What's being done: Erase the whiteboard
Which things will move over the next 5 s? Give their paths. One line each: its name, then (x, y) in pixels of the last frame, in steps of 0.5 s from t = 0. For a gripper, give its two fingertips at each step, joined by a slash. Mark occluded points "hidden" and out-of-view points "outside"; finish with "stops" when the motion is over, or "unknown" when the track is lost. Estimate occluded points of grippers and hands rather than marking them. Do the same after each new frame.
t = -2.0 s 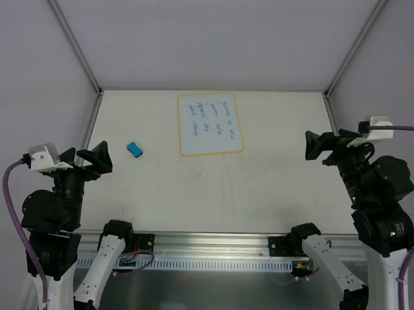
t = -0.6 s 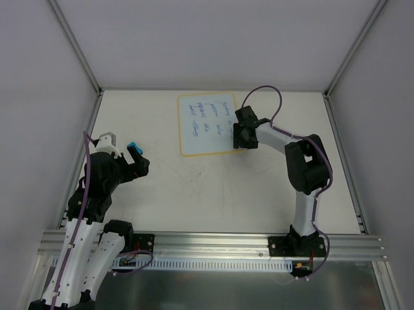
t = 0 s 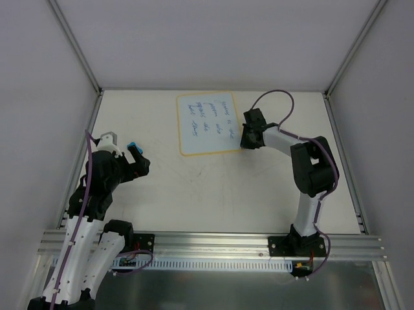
yellow-framed whiteboard: (209, 123) (213, 130) (213, 130) (213, 130) (216, 136) (224, 153) (231, 164) (235, 169) (231, 169) (215, 170) (209, 170)
robot's left gripper: (126, 166)/(148, 160) (126, 166)/(148, 160) (126, 165)/(148, 159) (124, 163)/(147, 158) (124, 166)/(146, 160) (125, 166)/(147, 160) (125, 164)/(148, 157) (127, 162)/(150, 154) (128, 162)/(151, 155) (129, 162)/(151, 155) (127, 159)/(150, 152)
robot's right gripper: (244, 147)/(244, 147) (261, 180)/(262, 181) (231, 151)/(243, 151) (211, 152)/(224, 151) (210, 160)/(221, 159) (224, 188)/(236, 186) (253, 176)/(266, 178) (268, 149)/(276, 152) (260, 151)/(268, 153) (232, 147)/(239, 147) (248, 160)/(256, 160)

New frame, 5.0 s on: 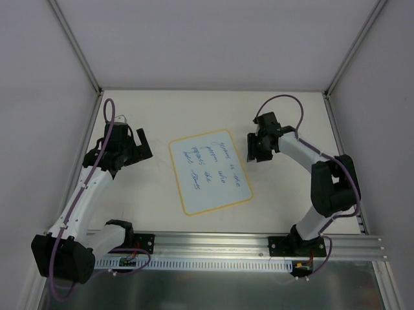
robot's left gripper: (127, 159)/(150, 152) (128, 153)/(151, 146) (130, 153)/(152, 146) (131, 153)/(153, 147) (128, 148)/(149, 140) (126, 149)/(142, 140) (125, 152)/(137, 146) (130, 151)/(136, 147) stops
robot's right gripper: (248, 160)/(256, 161) (250, 190)/(257, 191) (252, 194)/(255, 194) (260, 181)/(262, 182) stops

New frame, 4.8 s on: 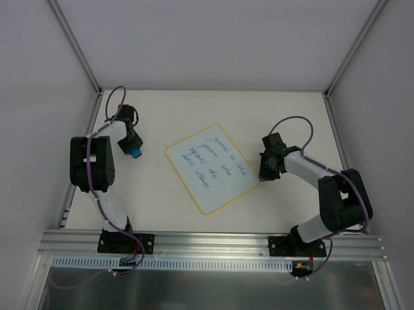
yellow-framed whiteboard: (213, 168) (212, 168) (212, 168) (211, 168) (210, 167) (209, 167) (208, 166) stops
blue eraser: (135, 150) (140, 147) (175, 145) (183, 149) (186, 151) (185, 150) stops
robot's left gripper: (131, 152)/(137, 148) (135, 148)/(140, 145) (175, 143)/(181, 143) (185, 149)/(190, 151) (184, 147)/(192, 150) (185, 147)/(191, 149) (184, 146)/(190, 148) stops
robot's right gripper: (261, 179)/(261, 179) (260, 180)/(261, 180) (260, 180)/(260, 180) (258, 180)/(258, 180) (257, 180)/(257, 180) (256, 180)/(257, 180) (253, 180)/(255, 180) (251, 180)/(253, 181) stops

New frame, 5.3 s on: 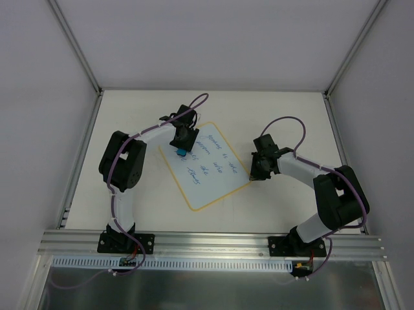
blue eraser: (182, 149) (182, 149) (182, 148) (181, 148) (181, 148) (204, 161) (171, 146) (185, 152) (199, 165) (172, 154) (199, 170)
robot's left gripper: (180, 146)/(188, 150) (179, 145)/(187, 148) (181, 146)/(186, 148) (180, 145)/(185, 147) (181, 145)/(186, 147) (206, 159)/(210, 162) (168, 143)/(173, 143) (179, 148)/(184, 150) (198, 163)/(203, 164) (168, 151)/(173, 151) (201, 170)/(206, 173)

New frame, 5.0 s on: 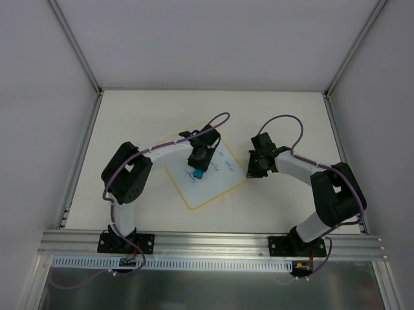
blue eraser: (200, 170) (187, 161) (190, 168) (195, 178) (180, 172) (177, 172) (182, 171) (171, 150) (170, 141) (206, 149) (191, 148)
robot's left gripper: (198, 169)/(203, 171) (194, 163)/(199, 164) (174, 157)/(179, 158) (203, 183)/(208, 185) (171, 167)/(176, 168) (176, 170)/(181, 171) (201, 183)/(206, 185) (170, 149)/(175, 150) (169, 140)/(174, 141) (205, 149)/(210, 151) (199, 150)/(204, 151)

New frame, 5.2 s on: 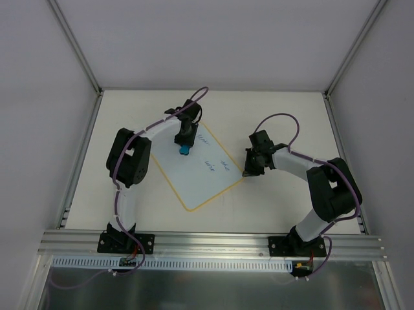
blue eraser: (185, 147) (187, 139) (206, 141) (204, 143) (186, 133) (199, 135) (211, 145) (204, 162) (210, 173) (199, 165) (191, 160)
robot's left gripper: (184, 146)/(189, 147) (182, 133)/(186, 134) (207, 141)/(211, 143) (204, 141)/(208, 143) (184, 131)/(188, 133) (201, 133)/(205, 136) (212, 145)/(216, 147) (204, 161)/(209, 163) (210, 172)/(214, 174) (184, 158)/(189, 159) (202, 159)/(207, 160)

